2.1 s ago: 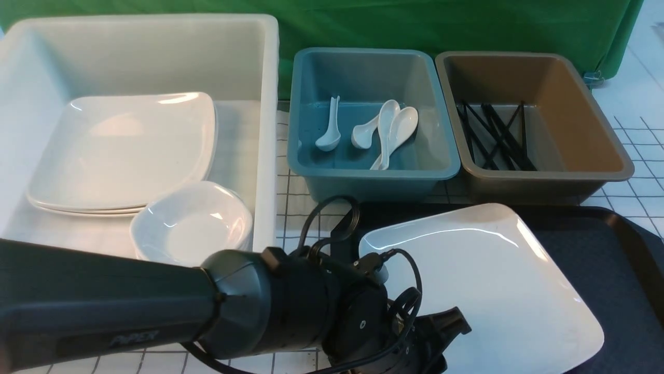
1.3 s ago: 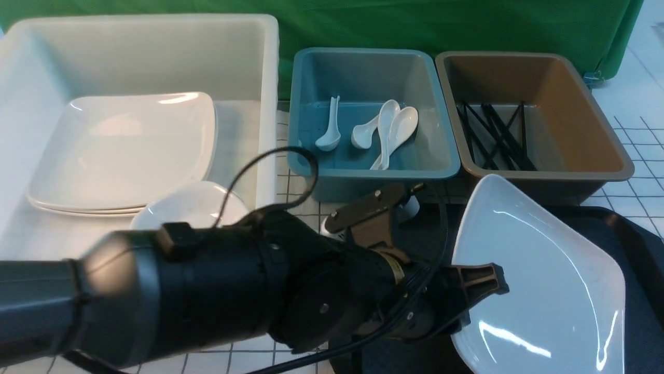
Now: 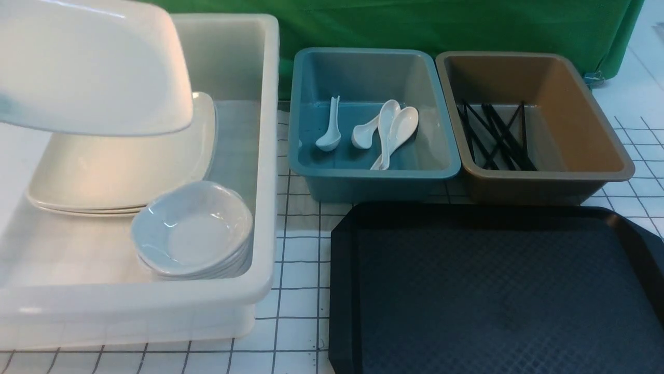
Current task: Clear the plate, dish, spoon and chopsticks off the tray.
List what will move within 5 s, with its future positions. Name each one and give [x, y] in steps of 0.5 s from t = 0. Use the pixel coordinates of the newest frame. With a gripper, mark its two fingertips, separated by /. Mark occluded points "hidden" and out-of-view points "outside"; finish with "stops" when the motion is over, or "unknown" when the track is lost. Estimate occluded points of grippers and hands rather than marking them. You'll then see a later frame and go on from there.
white square plate: [86, 63] [113, 122] [119, 140] [116, 147] stops
robot's left gripper: outside [28, 157]/[29, 155] [31, 166]/[35, 161] [15, 182]/[37, 157] outside outside outside outside outside outside outside

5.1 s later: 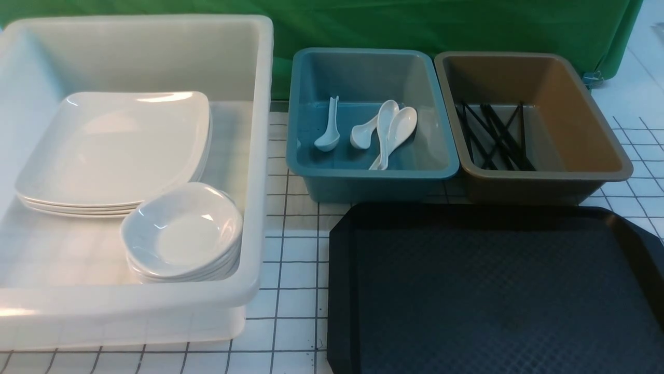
robot's left gripper: outside outside [32, 39]/[33, 38] [140, 114]/[141, 115] [108, 247]/[109, 247] [17, 195]/[18, 195] outside [6, 329]/[7, 329] outside outside/[1, 329] outside/[1, 329]

